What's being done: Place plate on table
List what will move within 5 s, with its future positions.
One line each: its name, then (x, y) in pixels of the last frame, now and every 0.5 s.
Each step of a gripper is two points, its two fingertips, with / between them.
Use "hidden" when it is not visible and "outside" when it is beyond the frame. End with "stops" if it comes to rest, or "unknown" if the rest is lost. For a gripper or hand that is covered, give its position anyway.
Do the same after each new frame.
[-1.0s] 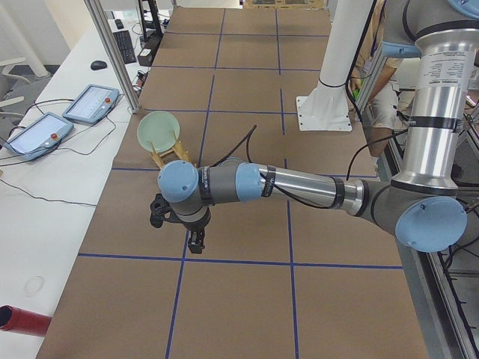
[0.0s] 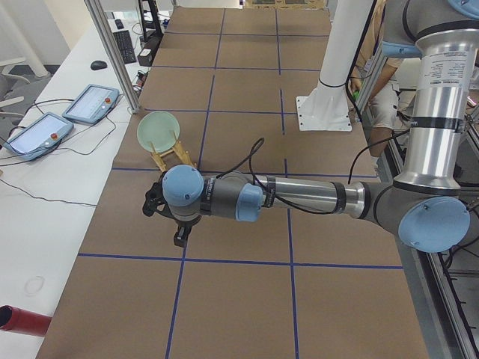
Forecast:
pale green plate: (158, 132) (158, 132) (158, 132) (158, 132) (158, 132) (158, 132) (158, 132) (156, 116) (157, 99) (188, 108) (219, 117)
black robot gripper: (179, 246)/(182, 242) (162, 186)/(165, 181) (153, 144)/(156, 140) (155, 138)/(157, 133) (157, 132)/(159, 126) (158, 130)/(160, 125) (159, 128)/(161, 125) (161, 111)/(162, 109) (165, 92)/(167, 89) (189, 99)/(191, 96) (213, 106)/(215, 103)

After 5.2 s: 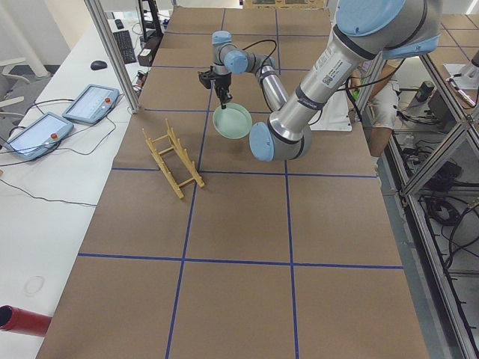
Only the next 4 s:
pale green plate: (232, 121) (236, 128) (240, 135) (244, 141) stops
black robot gripper: (223, 108)/(225, 105) (207, 122)/(209, 118) (190, 135)/(192, 131) (174, 148)/(175, 143) (185, 198)/(187, 193) (197, 248)/(199, 243) (202, 270)/(204, 265) (201, 268)/(203, 263) (198, 269)/(200, 264)

